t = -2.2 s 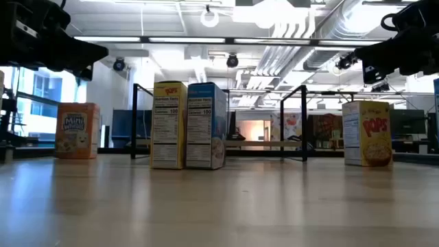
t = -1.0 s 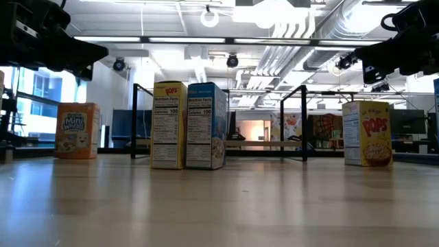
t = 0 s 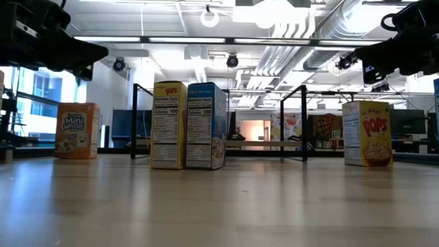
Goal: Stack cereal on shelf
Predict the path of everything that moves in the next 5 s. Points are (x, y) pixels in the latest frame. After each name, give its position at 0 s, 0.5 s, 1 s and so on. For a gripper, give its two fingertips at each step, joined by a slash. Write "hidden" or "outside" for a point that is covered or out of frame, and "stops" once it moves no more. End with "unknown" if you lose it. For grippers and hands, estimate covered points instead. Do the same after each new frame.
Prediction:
robot's left gripper: (107, 53)/(107, 53) (108, 46)/(108, 46) outside outside outside (152, 25)/outside (165, 41)/(183, 20) (167, 78)/(192, 66) (168, 78)/(191, 67) (171, 83)/(198, 72) (165, 86)/(196, 71)

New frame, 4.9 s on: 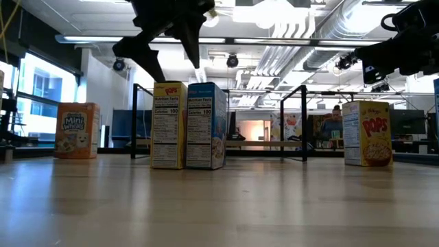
yellow Pops cereal box: (169, 126) (169, 126) (169, 126) (169, 126) (169, 126) (169, 126) (169, 126) (170, 126) (171, 126) (166, 118) (179, 72)
robot's left gripper: (165, 86)/(196, 70) (159, 97)/(192, 85) (164, 103)/(197, 92) (162, 95)/(194, 83) (160, 96)/(192, 85) (160, 102)/(193, 93) (161, 97)/(193, 87) (159, 105)/(192, 96) (158, 120)/(193, 113) (167, 113)/(180, 110) (177, 59)/(184, 56)

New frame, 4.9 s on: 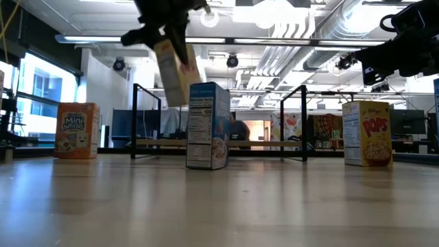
yellow Pops cereal box: (178, 73) (182, 70) (177, 100) (174, 105) (171, 110) (171, 114) (171, 118) stops
robot's left gripper: (177, 67)/(184, 63) (180, 65)/(186, 64) (174, 96)/(182, 95) (168, 104)/(176, 103) (167, 104)/(177, 104) (165, 104)/(180, 103) (170, 88)/(184, 86) (166, 59)/(179, 54) (175, 26)/(181, 11) (175, 4)/outside outside
robot's right gripper: (356, 55)/(356, 55) (355, 56)/(355, 56) (355, 56)/(355, 56) (355, 56)/(355, 56) (355, 56)/(355, 56) (355, 56)/(355, 56) (356, 56)/(355, 56) (355, 56)/(355, 56) (355, 56)/(355, 56) (346, 39)/(346, 39) outside

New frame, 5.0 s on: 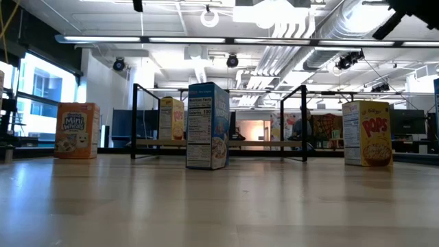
yellow Pops cereal box: (171, 119) (171, 119) (171, 119) (171, 119) (171, 119) (171, 119) (173, 119) (177, 118) (181, 112) (176, 115) (176, 116)
robot's left gripper: outside outside (166, 19)/(171, 3) (166, 76)/(178, 70) (172, 96)/(185, 92) (167, 101)/(180, 99) (169, 105)/(181, 103) (177, 103)/(180, 103) (183, 99)/(183, 99) (177, 100)/(175, 100) (177, 100)/(176, 100)
robot's right gripper: outside outside outside/(294, 4) (280, 10)/(291, 22) (280, 13)/(292, 25) (281, 16)/(292, 27) (281, 16)/(293, 27) (281, 17)/(293, 28) (278, 20)/(290, 32) stops

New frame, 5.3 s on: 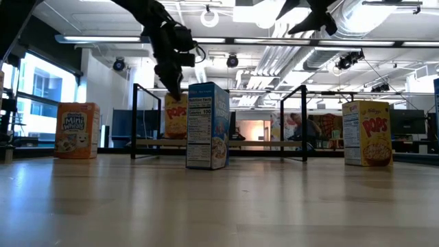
yellow Pops cereal box: (368, 134) (368, 134) (368, 134) (368, 134) (368, 134) (368, 134) (368, 134) (368, 134) (369, 134) (307, 84) (234, 44)
robot's left gripper: (180, 100)/(178, 100) (177, 99)/(176, 99) (186, 72)/(188, 71) (197, 25)/(197, 24) outside (182, 4)/outside (182, 6)/outside (182, 7)/outside (182, 7)/outside (182, 7)/outside outside
robot's right gripper: (275, 19)/(287, 32) (274, 19)/(286, 32) (274, 19)/(286, 32) (273, 17)/(284, 32) (269, 11)/(277, 26) (307, 24)/(314, 38) (368, 70)/(361, 82) (374, 97)/(353, 103) (374, 113)/(354, 115) (343, 87)/(342, 88) (235, 27)/(235, 28)

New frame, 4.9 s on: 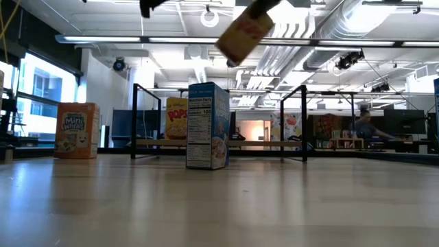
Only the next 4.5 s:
yellow Pops cereal box: (245, 34) (193, 82) (192, 106) (180, 111) (172, 113) (167, 115) stops
robot's left gripper: outside outside outside outside outside outside outside outside outside (158, 38)/(159, 36)
robot's right gripper: (250, 21)/(249, 21) (197, 68)/(197, 68) (196, 92)/(196, 92) (189, 90)/(191, 90) (185, 86)/(189, 86) (228, 72)/(229, 80) (235, 58)/(234, 69) (246, 47)/(248, 58) (241, 27)/(244, 40) (241, 28)/(245, 41)

